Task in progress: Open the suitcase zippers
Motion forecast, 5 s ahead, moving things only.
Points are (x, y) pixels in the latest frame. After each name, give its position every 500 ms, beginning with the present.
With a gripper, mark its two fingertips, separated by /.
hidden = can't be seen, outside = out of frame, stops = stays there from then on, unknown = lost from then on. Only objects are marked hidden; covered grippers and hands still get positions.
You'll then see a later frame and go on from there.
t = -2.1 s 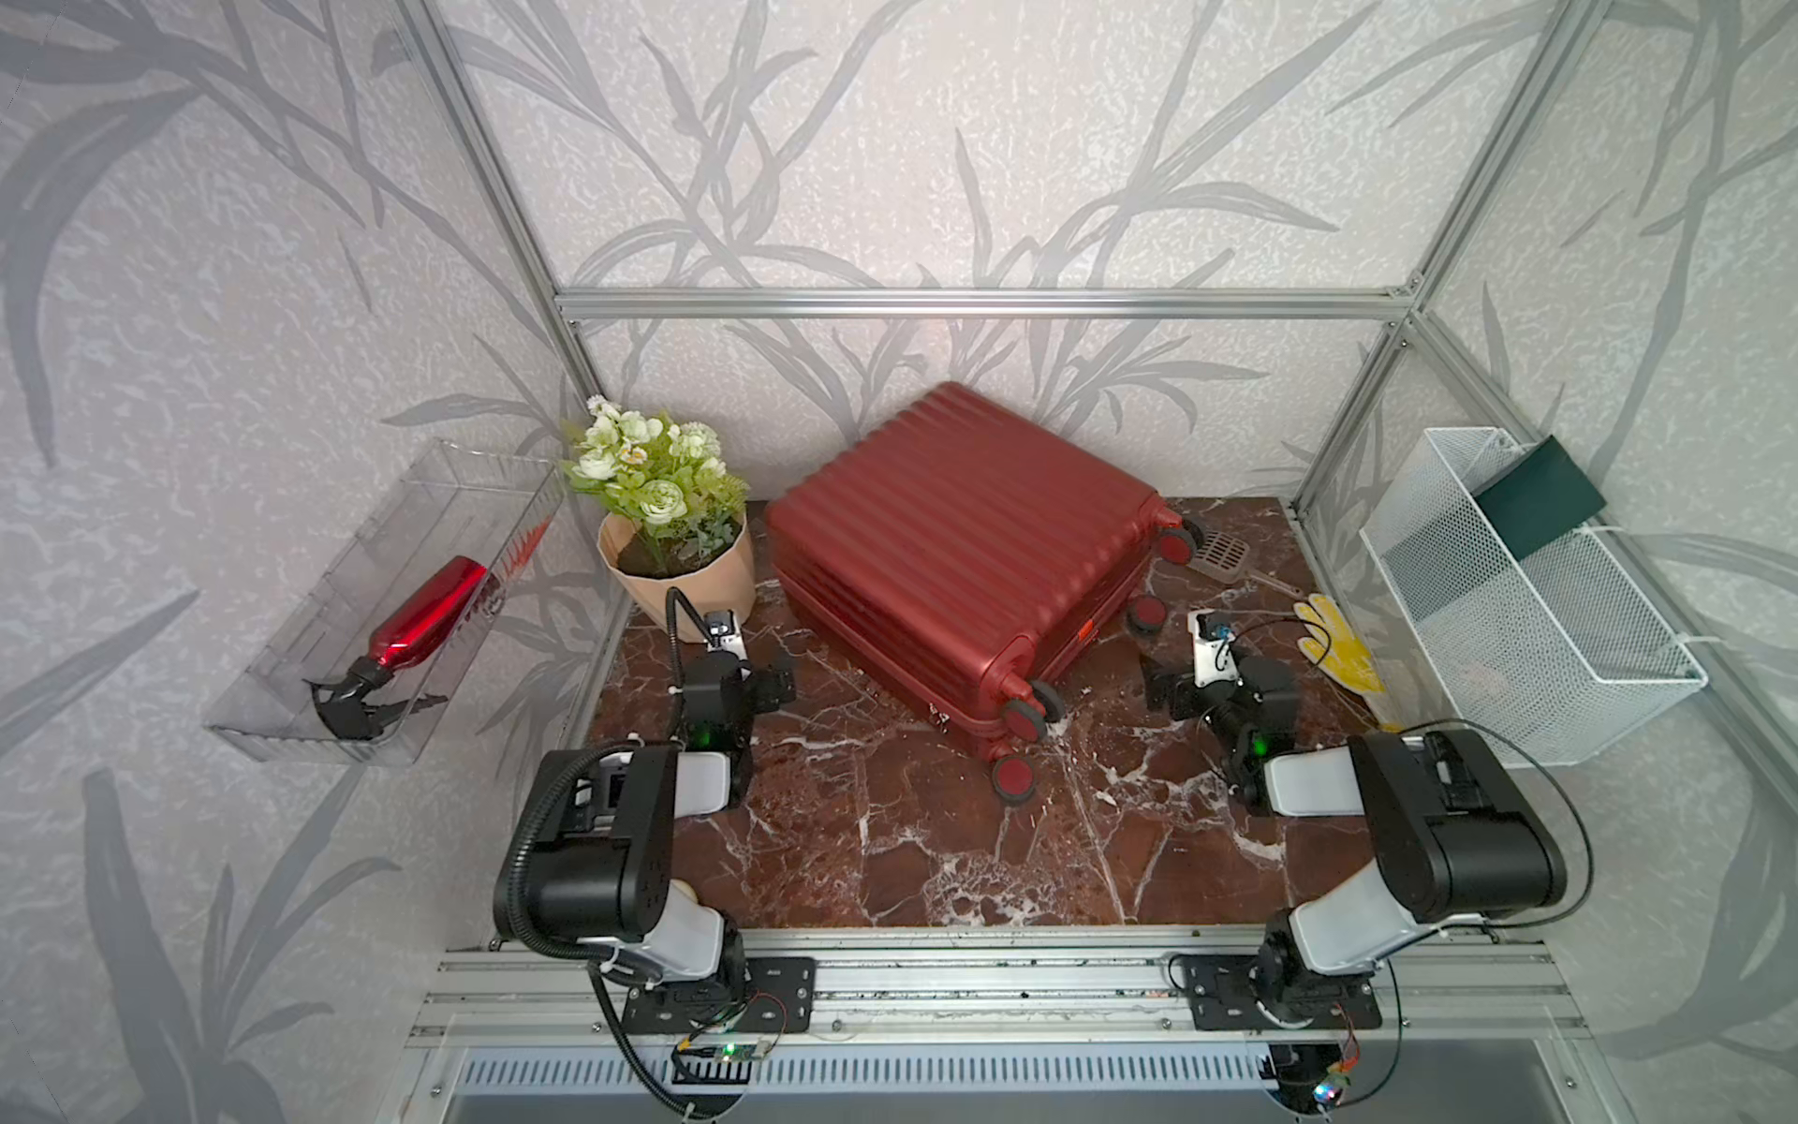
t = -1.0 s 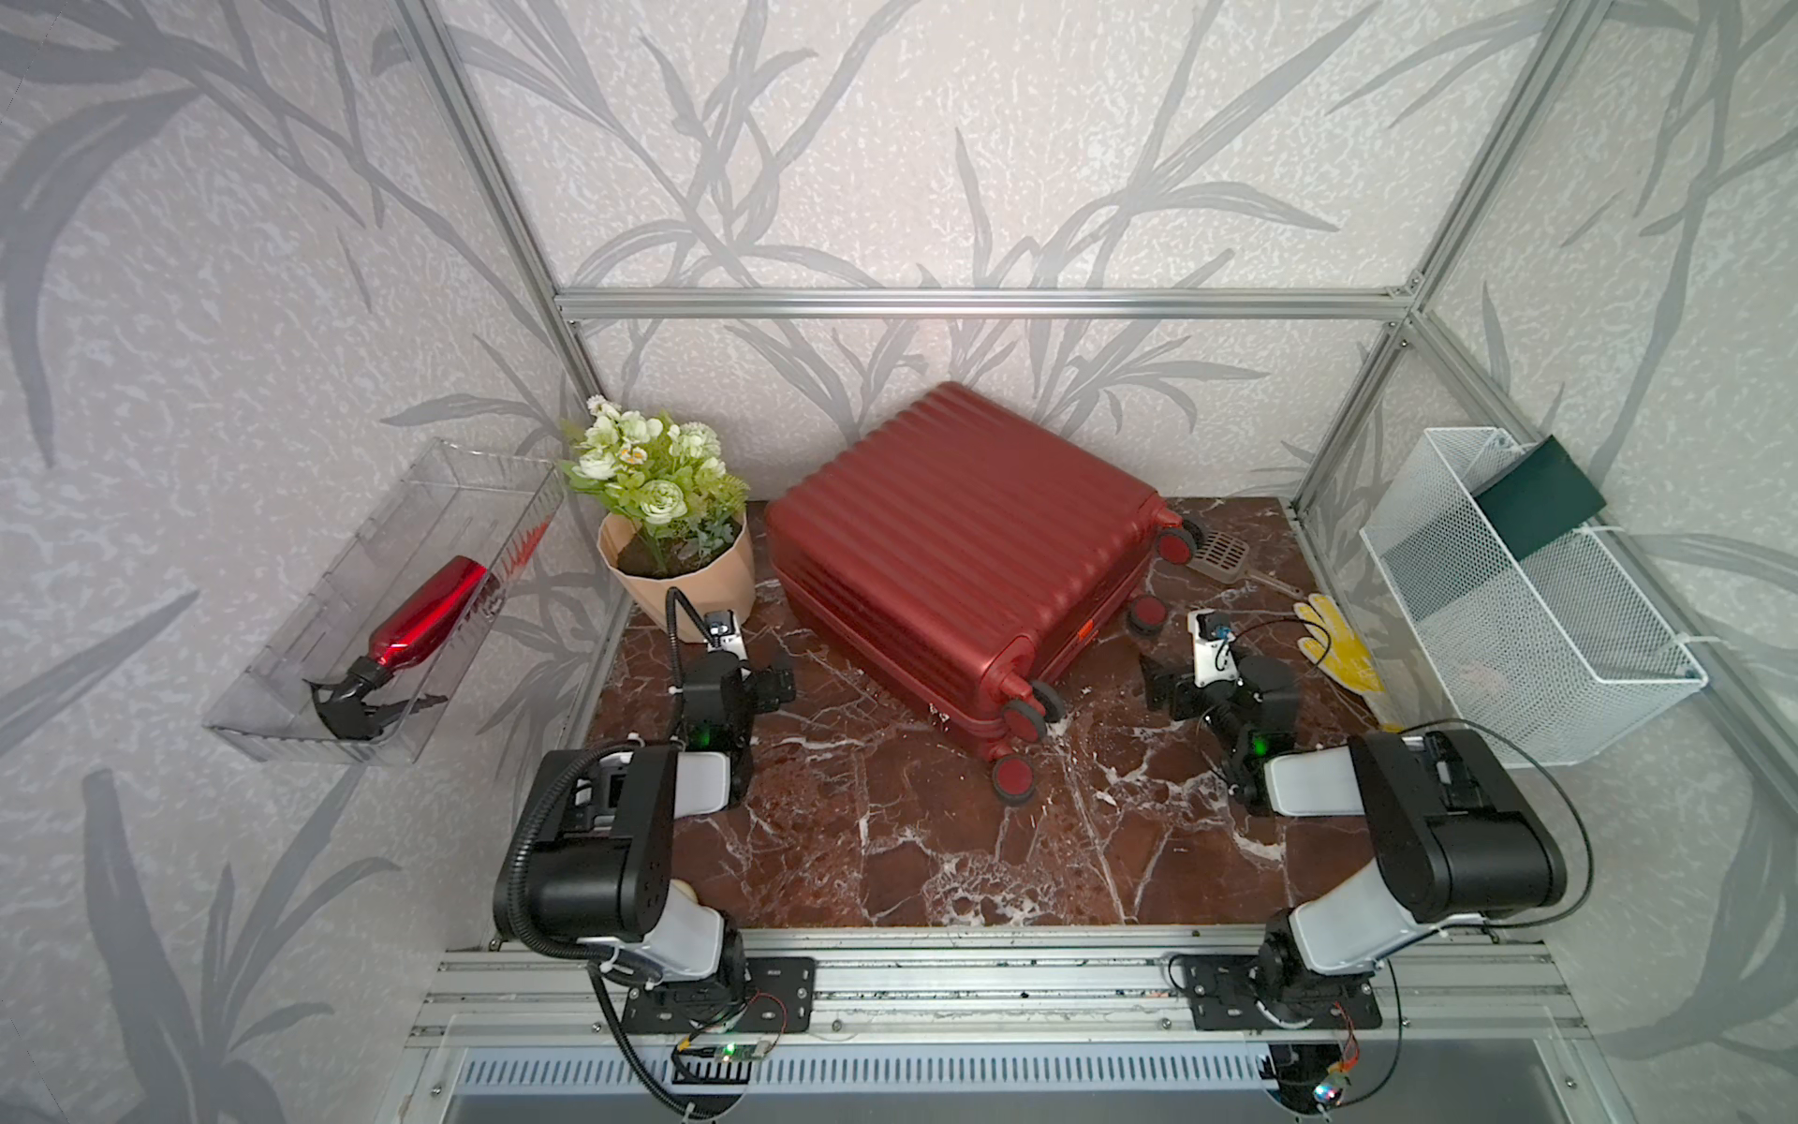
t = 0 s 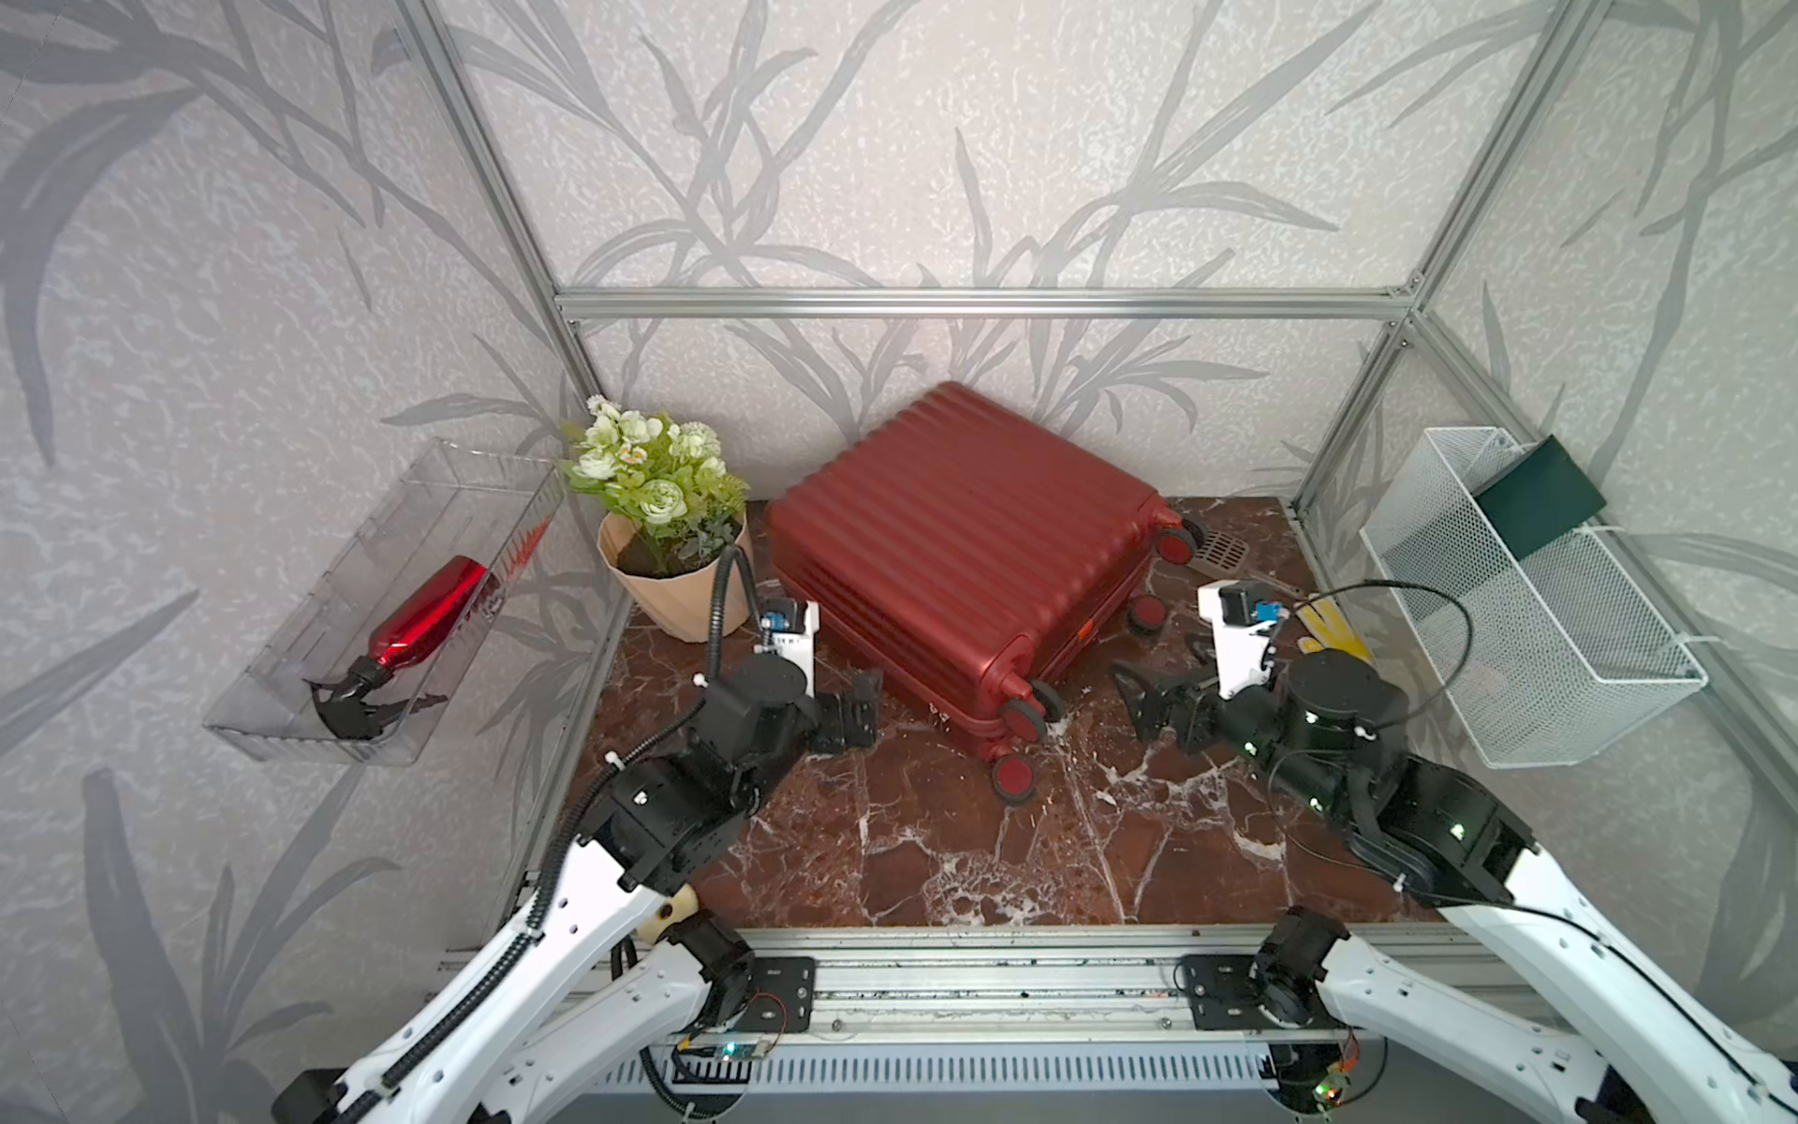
left gripper: (868, 674)/(874, 728) (954, 776)/(942, 814) (958, 771)/(955, 797) (950, 747)/(959, 763) (950, 739)/(961, 753) (952, 739)/(964, 753) (972, 753)/(980, 767) (994, 770)/(1000, 781) (989, 766)/(997, 778) stops
right gripper: (1113, 669)/(1141, 733) (1072, 724)/(1116, 781) (1083, 740)/(1130, 803) (1083, 747)/(1131, 811) (1079, 753)/(1129, 815) (1079, 753)/(1129, 815) (1048, 714)/(1079, 762) (1059, 705)/(1084, 747) (1056, 718)/(1084, 762) stops

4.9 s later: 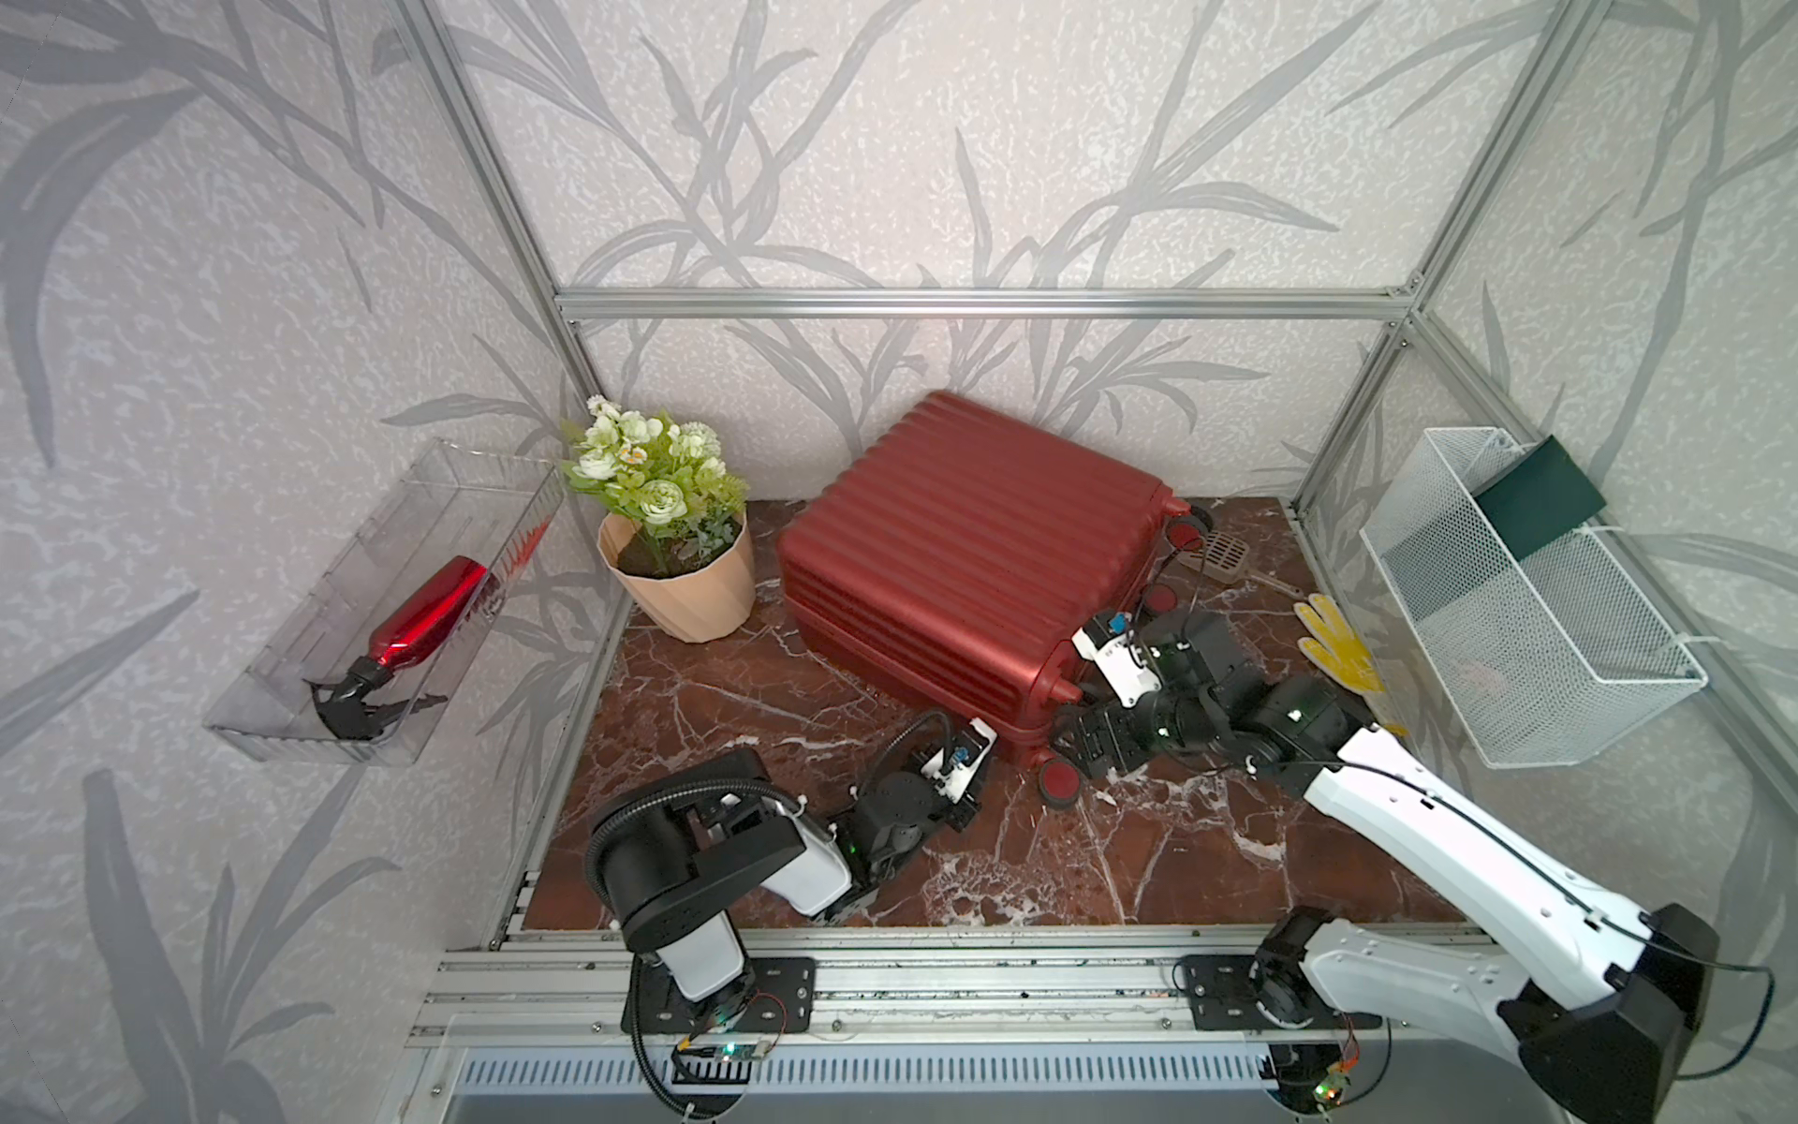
left gripper: (980, 759)/(989, 770) (986, 753)/(994, 764) (986, 753)/(994, 764) (975, 775)/(983, 789) (962, 787)/(972, 803) (944, 778)/(958, 792) (944, 778)/(958, 792) (944, 778)/(958, 792) (955, 778)/(966, 792) (928, 685)/(935, 716) (902, 592)/(903, 639)
right gripper: (1051, 731)/(1084, 776) (1051, 731)/(1084, 776) (1045, 705)/(1073, 750) (1023, 708)/(1049, 757) (972, 706)/(997, 757) (971, 659)/(991, 710) (1129, 587)/(1149, 638) (1171, 613)/(1186, 660) (1132, 649)/(1149, 694) (1122, 653)/(1141, 702) (1112, 657)/(1134, 709)

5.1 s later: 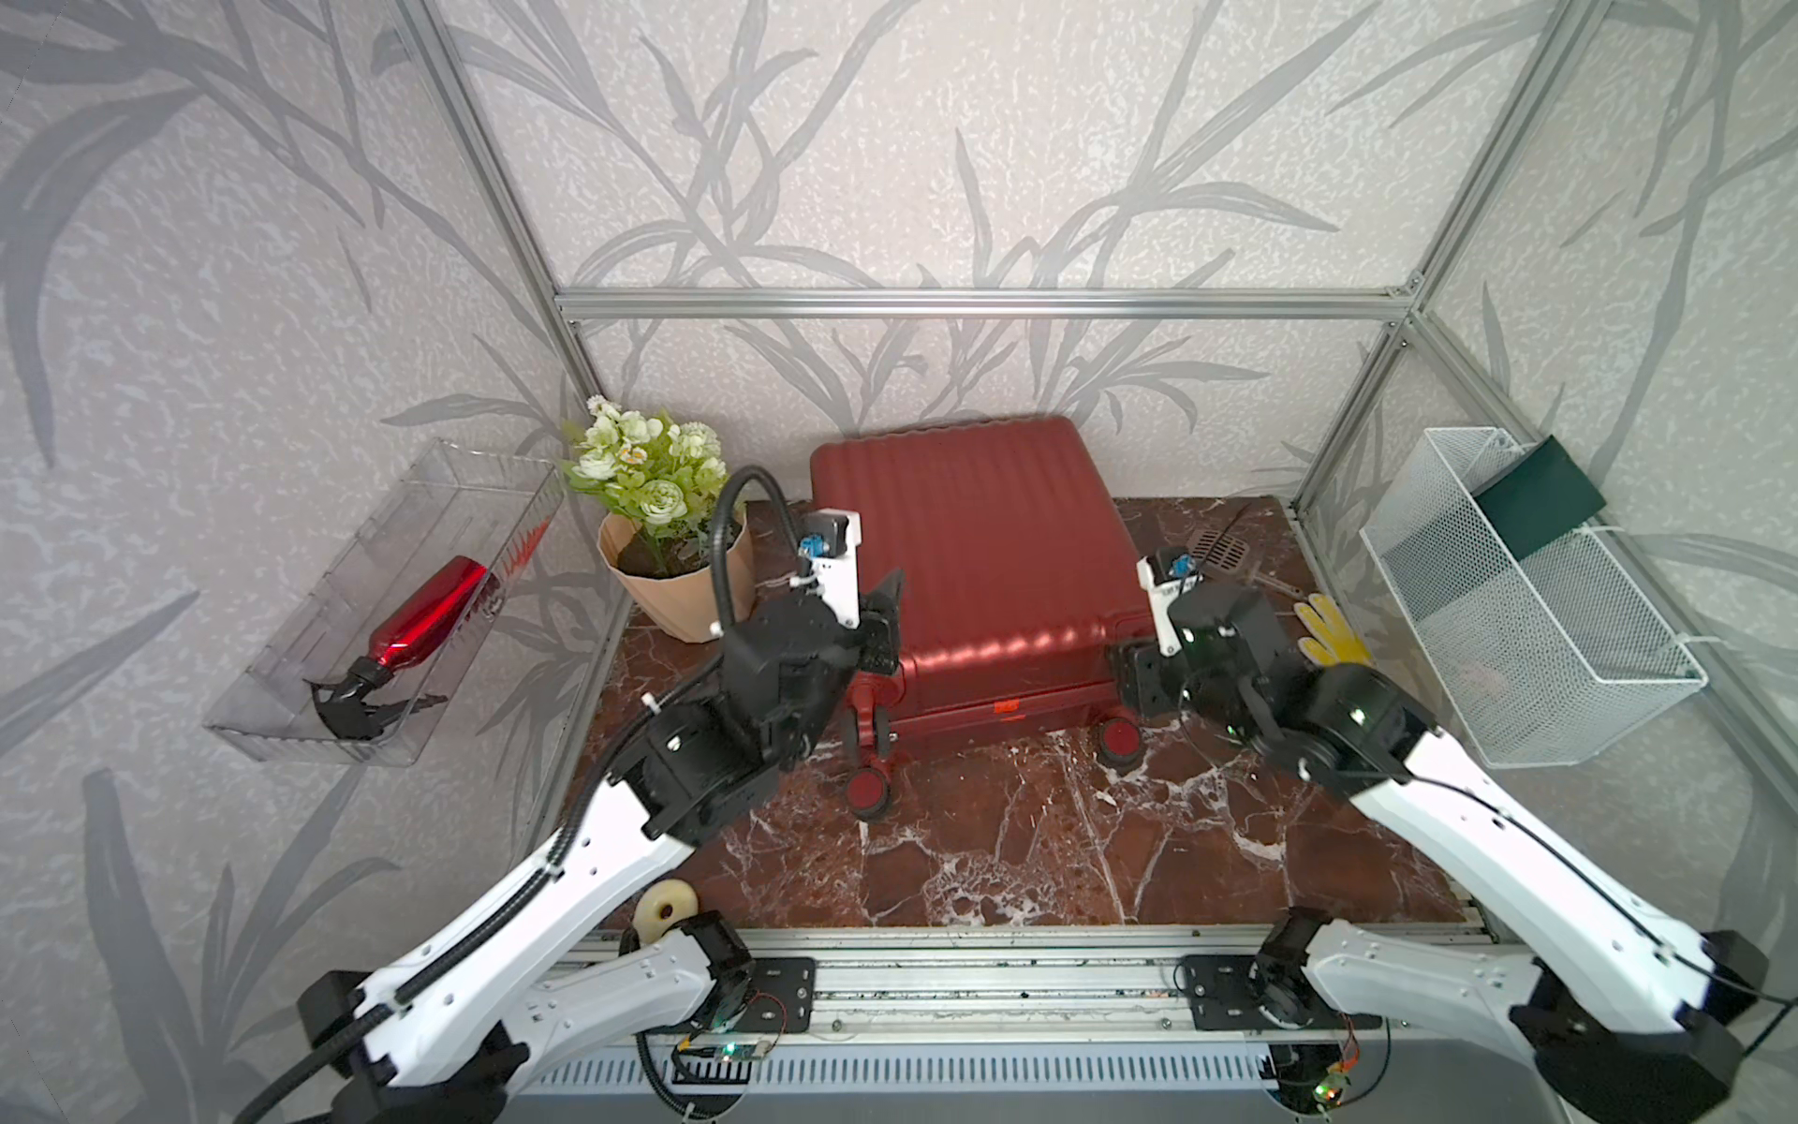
red hard-shell suitcase: (986, 582) (986, 582) (986, 582) (985, 580) (983, 576) (982, 573) (980, 569) (978, 566) (989, 560) (1012, 552) (1022, 552)
left gripper: (896, 573)/(896, 624) (883, 550)/(890, 593) (852, 548)/(861, 590) (838, 567)/(846, 603) (841, 573)/(848, 608) (844, 578)/(850, 613) (842, 582)/(848, 615) (833, 582)/(839, 615) (841, 582)/(846, 615) (919, 586)/(918, 627) (949, 581)/(947, 624)
right gripper: (1110, 658)/(1132, 711) (944, 797)/(975, 844) (871, 785)/(893, 810) (875, 768)/(900, 768) (873, 762)/(894, 765) (870, 756)/(888, 761) (867, 747)/(884, 752) (866, 733)/(882, 734) (910, 744)/(925, 742) (955, 727)/(969, 751) (978, 724)/(992, 756)

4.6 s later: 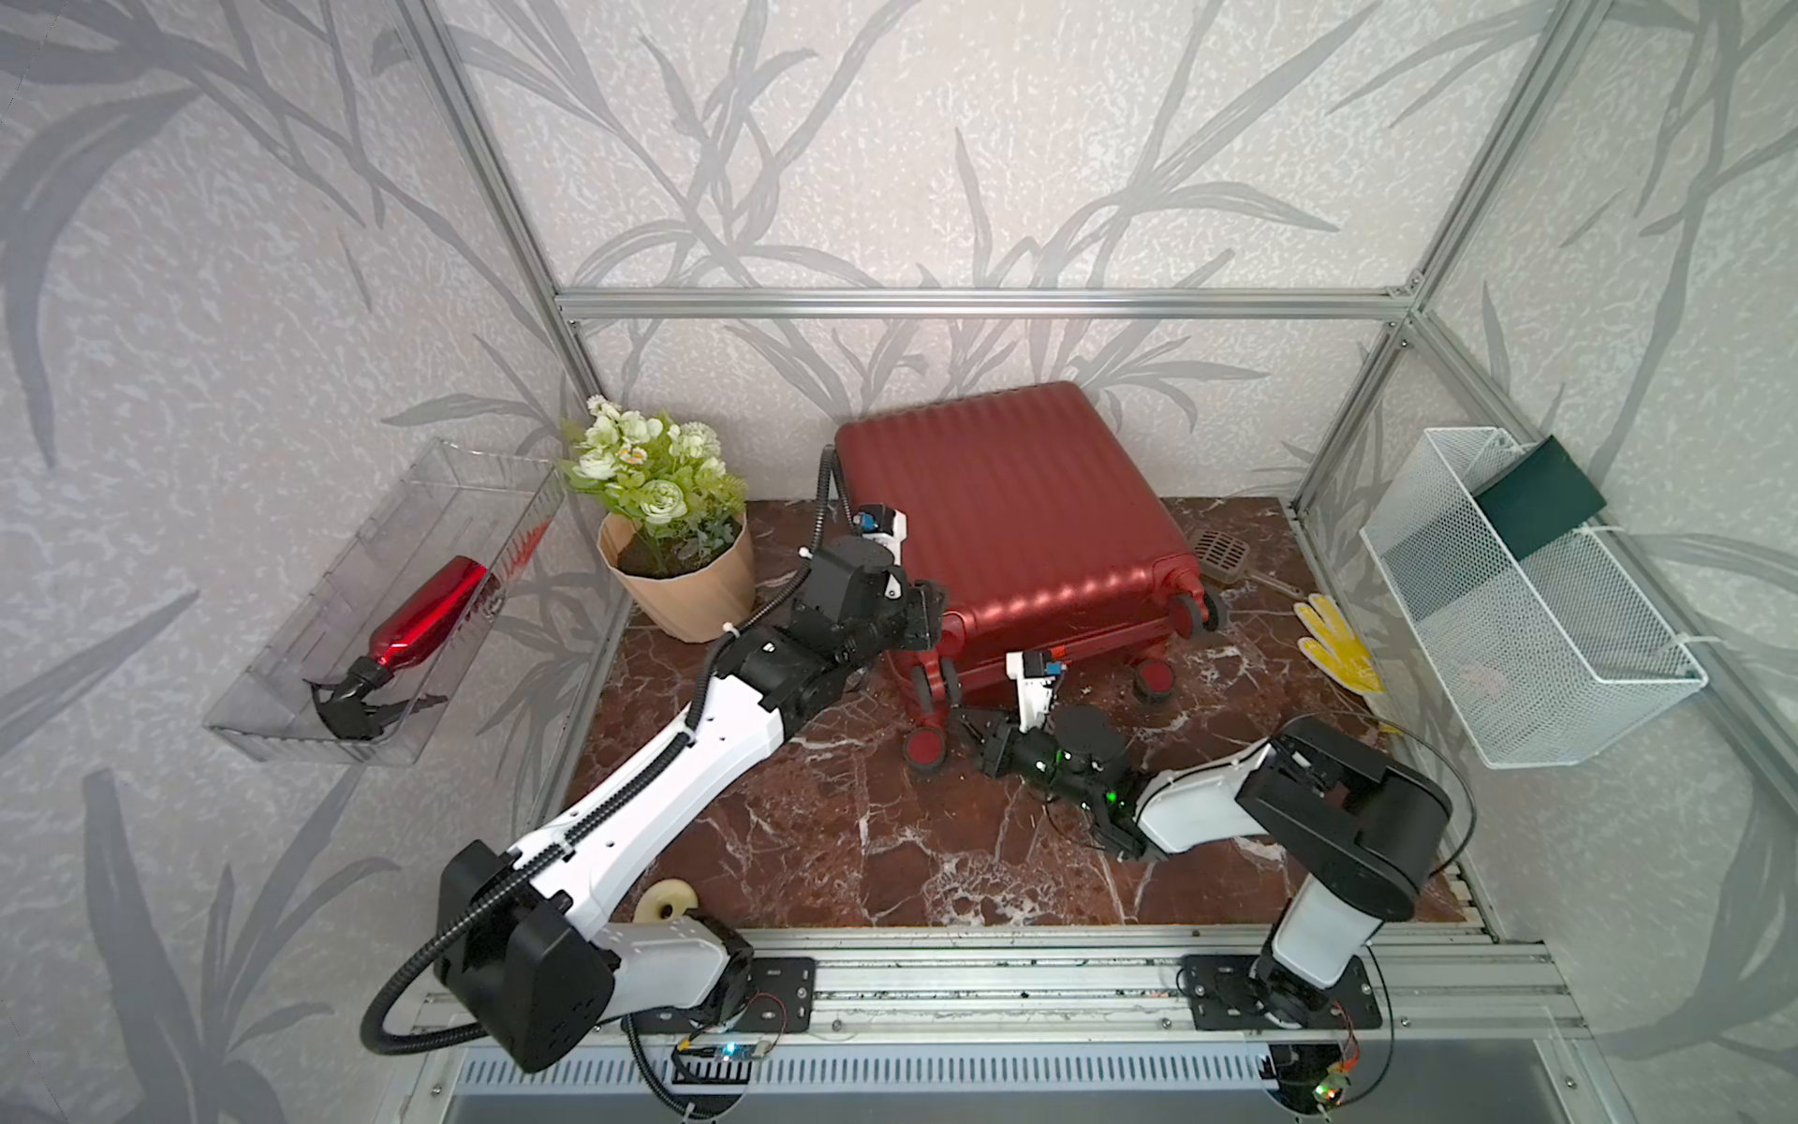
left gripper: (938, 587)/(935, 629) (951, 579)/(950, 622) (964, 571)/(964, 615) (966, 565)/(966, 610) (961, 561)/(961, 606) (958, 559)/(958, 604) (953, 598)/(951, 641) (963, 651)/(957, 695) (974, 667)/(965, 714) (950, 661)/(940, 708) (912, 651)/(900, 695)
right gripper: (964, 722)/(978, 753) (981, 725)/(995, 757) (999, 727)/(1013, 760) (1002, 722)/(1017, 752) (996, 714)/(1011, 742) (993, 713)/(1007, 742) (1002, 710)/(1016, 740) (1008, 708)/(1023, 739) (1019, 710)/(1031, 739) (1063, 699)/(1074, 722) (1116, 686)/(1127, 703)

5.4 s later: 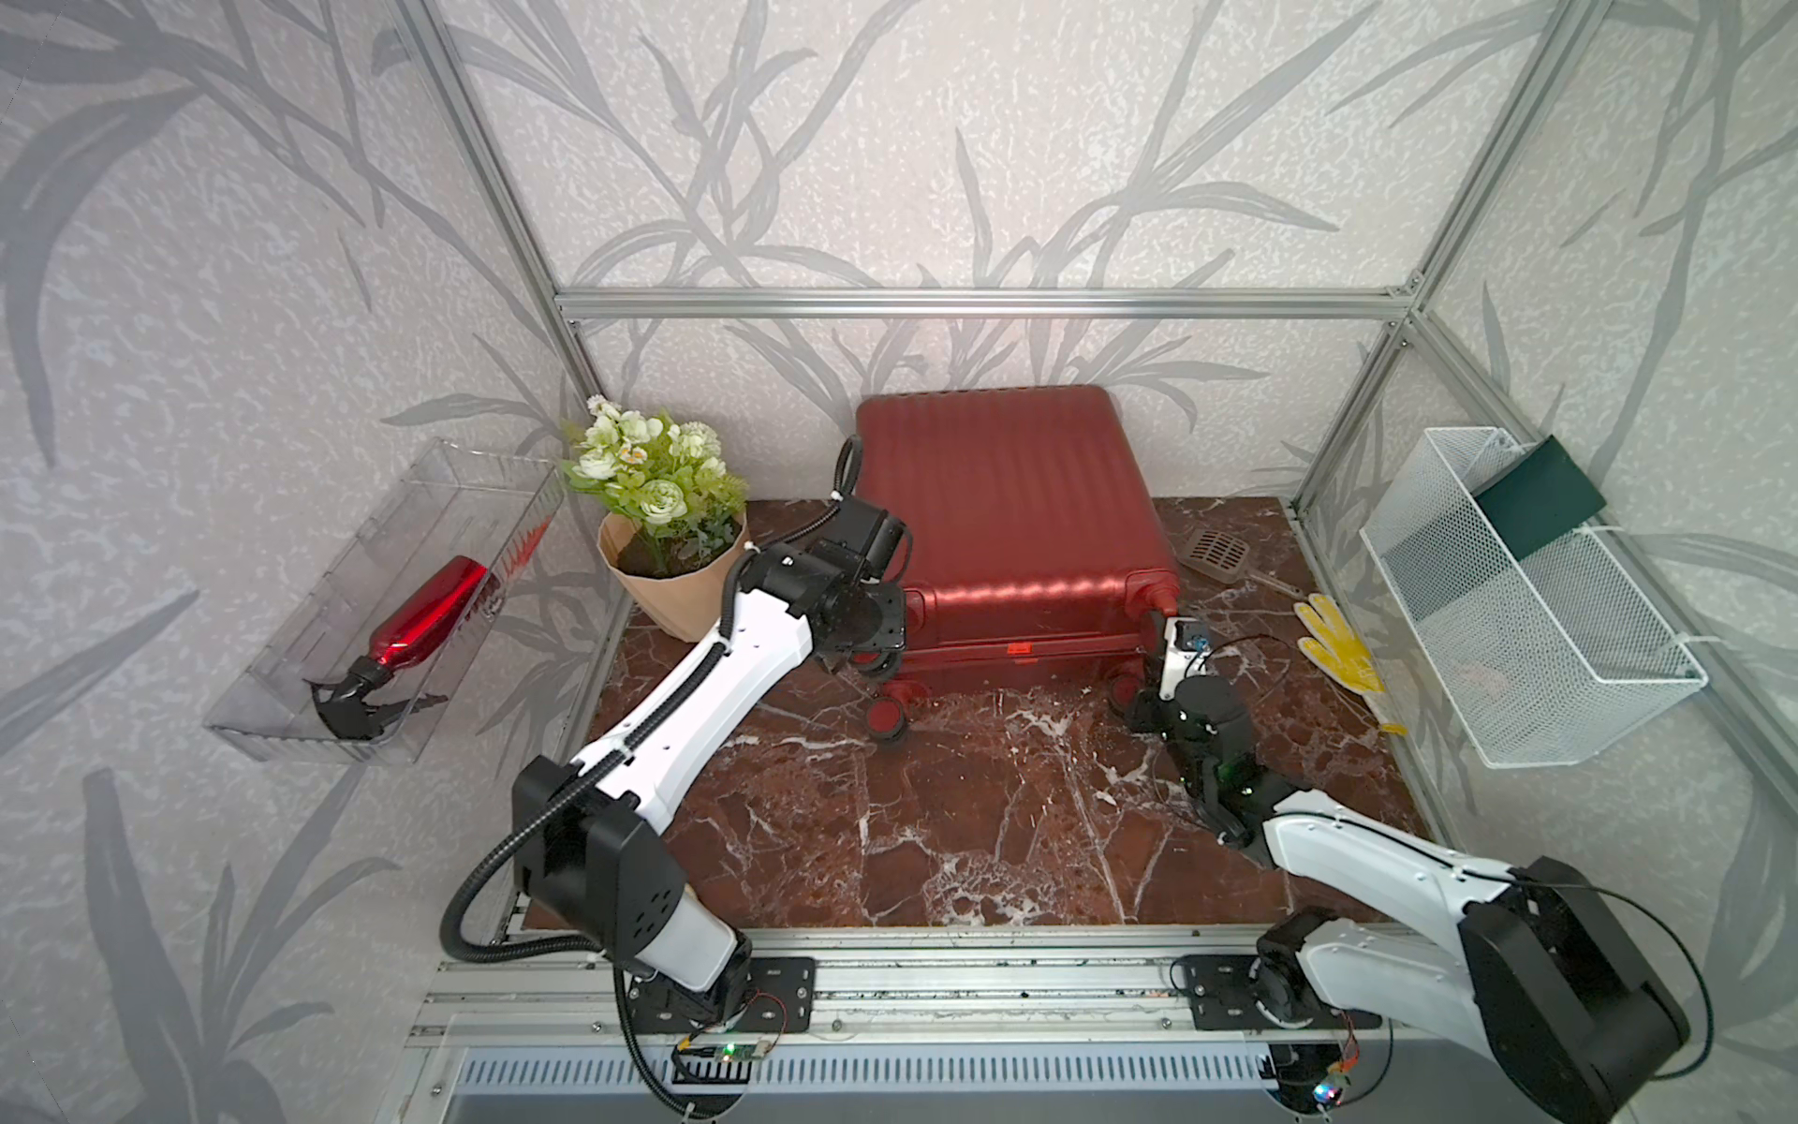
red hard-shell suitcase: (1011, 548) (1008, 548) (1031, 559) (1028, 559) (1011, 559) (999, 556) (992, 556) (992, 556) (990, 558) (983, 563) (989, 578)
left gripper: (896, 635)/(879, 674) (891, 607)/(865, 641) (1007, 641)/(987, 667) (969, 655)/(949, 680) (931, 647)/(907, 672) (944, 623)/(919, 647) (1078, 646)/(1063, 677) (1116, 675)/(1096, 704) (1111, 693)/(1088, 716) (1075, 718)/(1052, 743) (1020, 743)/(995, 770)
right gripper: (1129, 700)/(1138, 717) (1132, 711)/(1141, 731) (1132, 732)/(1137, 755) (1129, 741)/(1134, 763) (1125, 749)/(1132, 772) (1121, 753)/(1129, 778) (1121, 753)/(1129, 778) (1121, 753)/(1129, 778) (1119, 752)/(1127, 778) (1107, 748)/(1116, 774) (1129, 731)/(1134, 756)

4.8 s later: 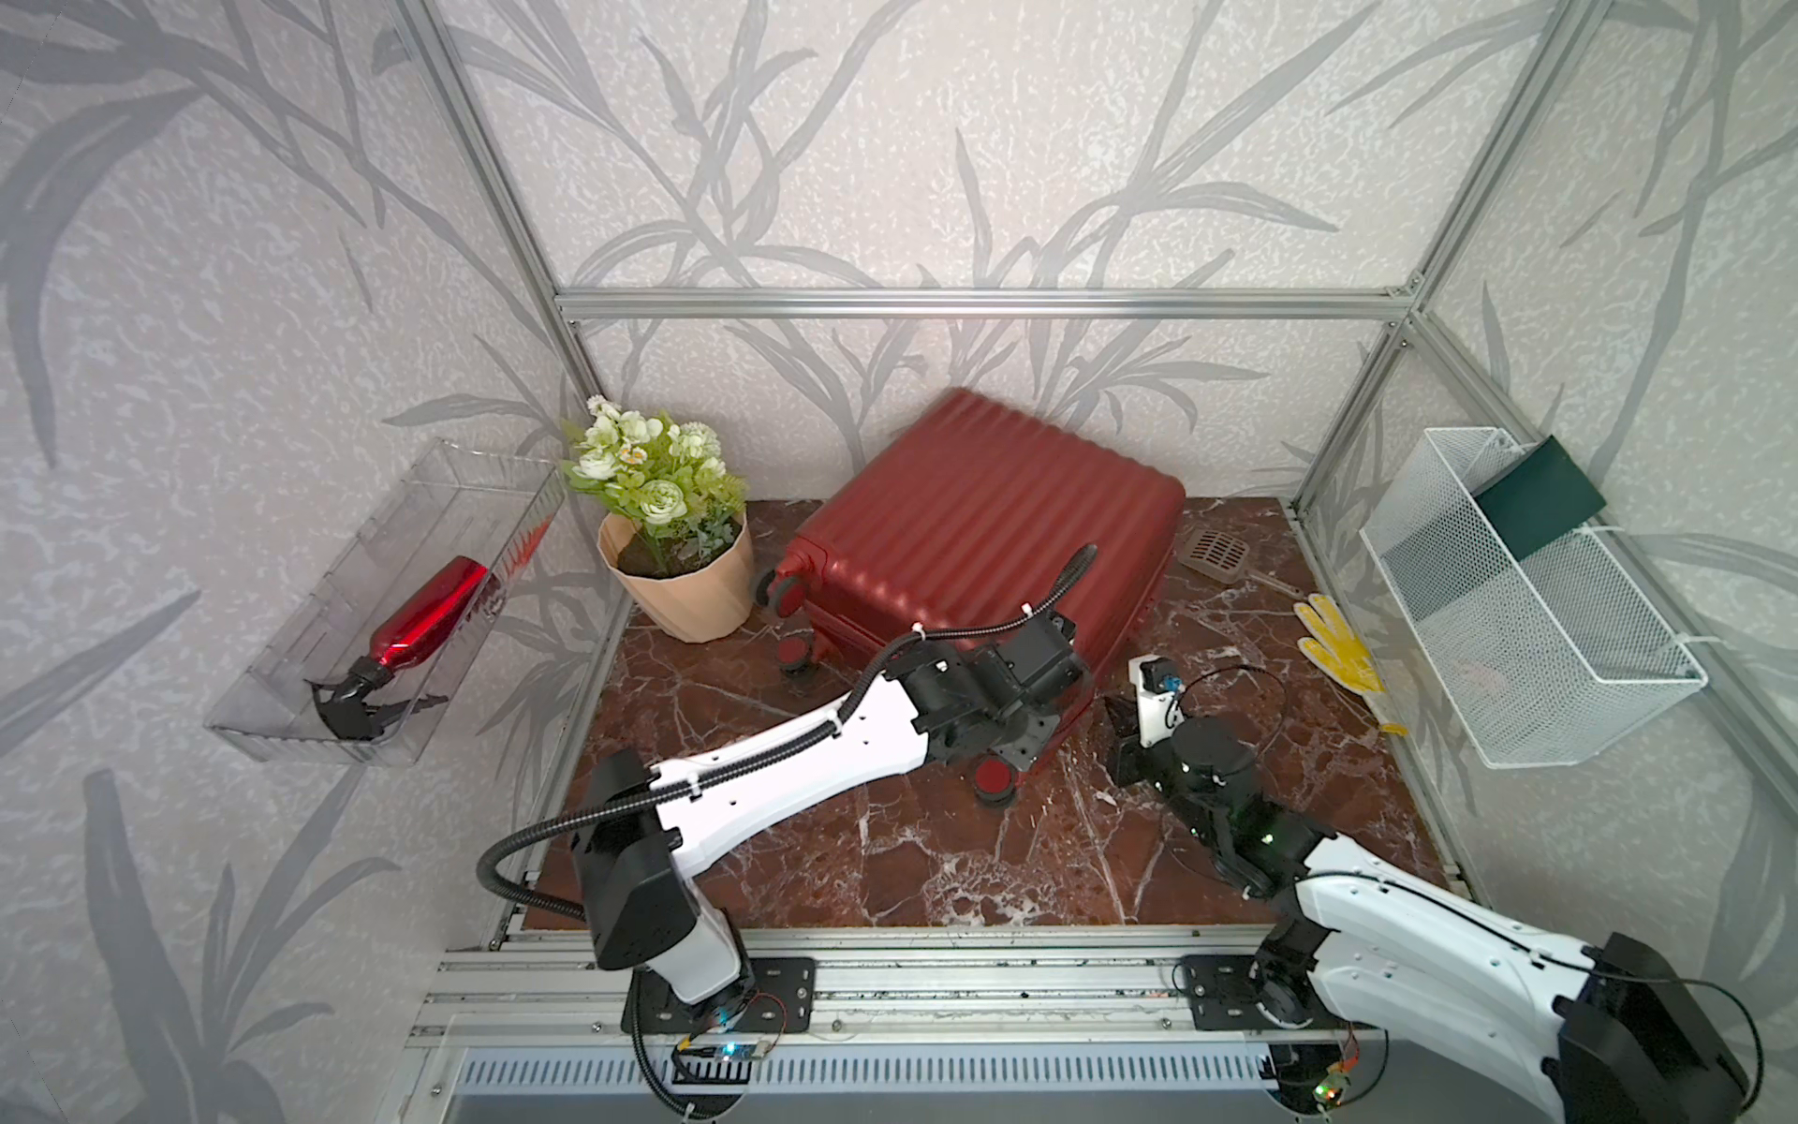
red hard-shell suitcase: (983, 573) (998, 585) (1031, 590) (1045, 578) (1056, 572) (1069, 572) (1084, 570) (1084, 570) (1093, 568) (1063, 575) (1031, 581)
left gripper: (1045, 745)/(1020, 770) (983, 740)/(958, 770) (947, 719)/(916, 750) (912, 651)/(888, 682) (906, 632)/(888, 660) (937, 655)/(921, 678) (947, 638)/(933, 663) (947, 643)/(935, 666) (961, 652)/(949, 674) (928, 655)/(916, 680) (894, 659)/(883, 685)
right gripper: (1110, 745)/(1118, 770) (1159, 711)/(1159, 736) (1200, 705)/(1194, 730) (1147, 751)/(1143, 778) (1122, 781)/(1119, 809) (1132, 784)/(1129, 812) (1132, 784)/(1129, 812) (1129, 784)/(1127, 812) (1127, 784)/(1124, 812) (1118, 765)/(1120, 809) (1108, 753)/(1115, 806)

